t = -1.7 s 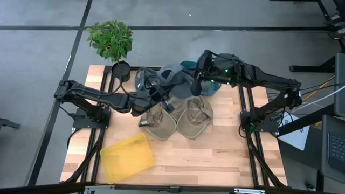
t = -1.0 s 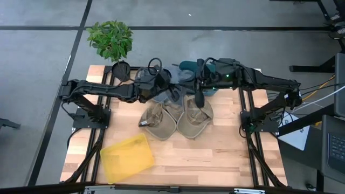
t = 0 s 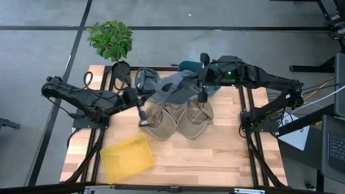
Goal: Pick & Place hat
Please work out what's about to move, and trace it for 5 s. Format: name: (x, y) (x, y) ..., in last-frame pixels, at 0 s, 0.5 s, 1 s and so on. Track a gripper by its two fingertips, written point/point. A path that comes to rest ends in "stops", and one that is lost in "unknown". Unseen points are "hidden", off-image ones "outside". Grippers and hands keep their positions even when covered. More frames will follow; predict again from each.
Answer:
blue cap: (175, 88) (177, 93) (179, 99) (180, 103) (179, 101) (178, 100) (175, 95) (171, 95) (171, 103) (172, 105) (171, 106)
robot's left gripper: (155, 90)/(156, 91) (153, 91)/(156, 98) (158, 93)/(162, 102) (165, 97)/(166, 107) (173, 96)/(175, 106) (174, 96)/(175, 99) (170, 86)/(170, 86) (166, 83)/(166, 83) (172, 94)/(172, 95) stops
robot's right gripper: (183, 79)/(183, 79) (185, 86)/(185, 86) (185, 86)/(185, 86) (185, 86)/(185, 86) (184, 86)/(184, 86) (184, 85)/(184, 85) (185, 87)/(185, 87) (189, 89)/(189, 84) (183, 102)/(181, 91) (178, 106)/(174, 96) (174, 109)/(169, 101)

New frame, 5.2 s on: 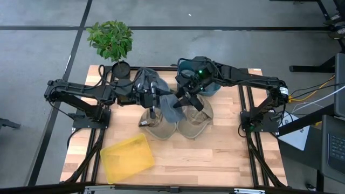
blue cap: (171, 106) (172, 106) (179, 97) (190, 83) (196, 73) (200, 69) (200, 71) (200, 75) (199, 76) stops
robot's left gripper: (172, 94)/(172, 94) (172, 94)/(173, 96) (169, 91)/(170, 98) (168, 92)/(170, 99) (168, 92)/(170, 98) (167, 88)/(169, 94) stops
robot's right gripper: (173, 108)/(171, 103) (174, 106)/(173, 105) (182, 103)/(182, 103) (193, 85)/(193, 85) (202, 72)/(202, 72) (200, 71)/(200, 71) (202, 72)/(203, 72) (201, 76)/(201, 76) (200, 78)/(201, 76) (198, 81)/(201, 78) (196, 80)/(199, 77)

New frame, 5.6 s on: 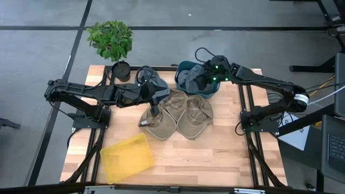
robot's left gripper: (167, 89)/(169, 95) (163, 90)/(165, 96) (149, 86)/(151, 91) (147, 83)/(149, 89) (147, 83)/(149, 88) (146, 82)/(148, 87) stops
robot's right gripper: (193, 80)/(196, 78) (187, 86)/(190, 85) (190, 83)/(194, 82) (182, 83)/(185, 82) (192, 87)/(195, 86) (188, 90)/(190, 89) (183, 92)/(184, 91) (185, 87)/(186, 86) (186, 94)/(187, 93) (189, 88)/(190, 88) (189, 91)/(190, 90)

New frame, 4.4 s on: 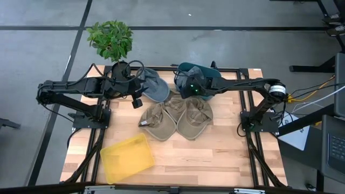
tan cap: (195, 118) (195, 118) (195, 118) (195, 118) (195, 118) (195, 118) (194, 118) (194, 118) (194, 117) (192, 114) (186, 99)
robot's left gripper: (146, 82)/(148, 87) (146, 80)/(148, 85) (146, 81)/(148, 86) (147, 83)/(149, 88) (147, 83)/(149, 88) (147, 83)/(149, 88) (147, 83)/(149, 88) (147, 83)/(149, 88) (147, 90)/(149, 96) (145, 95)/(146, 101) (150, 91)/(151, 96)
robot's right gripper: (188, 89)/(190, 89) (189, 91)/(190, 90) (188, 90)/(189, 89) (192, 107)/(193, 106) (207, 114)/(208, 113) (207, 120)/(213, 116) (207, 119)/(214, 115) (210, 117)/(211, 116) (210, 114)/(211, 113) (204, 105)/(204, 105) (190, 85)/(191, 85)

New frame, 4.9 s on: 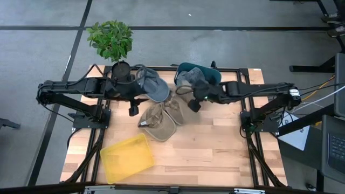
tan cap: (188, 101) (178, 90) (173, 94) (169, 96) (168, 97) (169, 95) (170, 94) (171, 93) (169, 90) (164, 93) (159, 98)
robot's left gripper: (148, 93)/(149, 99) (152, 82)/(153, 88) (148, 77)/(149, 83) (153, 83)/(153, 89) (154, 87)/(152, 95) (161, 91)/(159, 100) (163, 80)/(164, 89) (165, 80)/(166, 84) (164, 71)/(164, 71) (155, 72)/(155, 72) (146, 76)/(146, 76)
robot's right gripper: (192, 90)/(192, 90) (187, 79)/(187, 78) (179, 82)/(179, 82) (176, 86)/(176, 86) (176, 85)/(176, 84) (175, 86)/(175, 86) (175, 88)/(175, 87) (175, 87)/(175, 86) (175, 88)/(175, 87) (170, 95)/(171, 89) (167, 101)/(168, 90)

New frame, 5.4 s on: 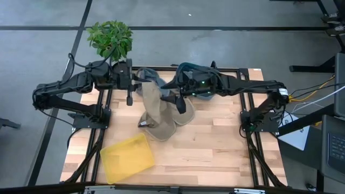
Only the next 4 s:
tan cap: (155, 102) (153, 103) (155, 106) (157, 99) (158, 90) (159, 85) (159, 86) (156, 90) (145, 103)
robot's left gripper: (151, 82)/(151, 83) (152, 85)/(152, 85) (152, 86)/(152, 87) (146, 77)/(147, 82) (153, 76)/(155, 84) (158, 76)/(161, 86) (159, 79)/(160, 82) (157, 84)/(157, 84) (144, 97)/(144, 97)
robot's right gripper: (160, 99)/(161, 88) (155, 101)/(155, 92) (156, 99)/(156, 98) (162, 85)/(163, 85) (163, 80)/(163, 80) (162, 80)/(162, 80) (161, 81)/(161, 80) (162, 82)/(162, 81) (160, 93)/(161, 87)

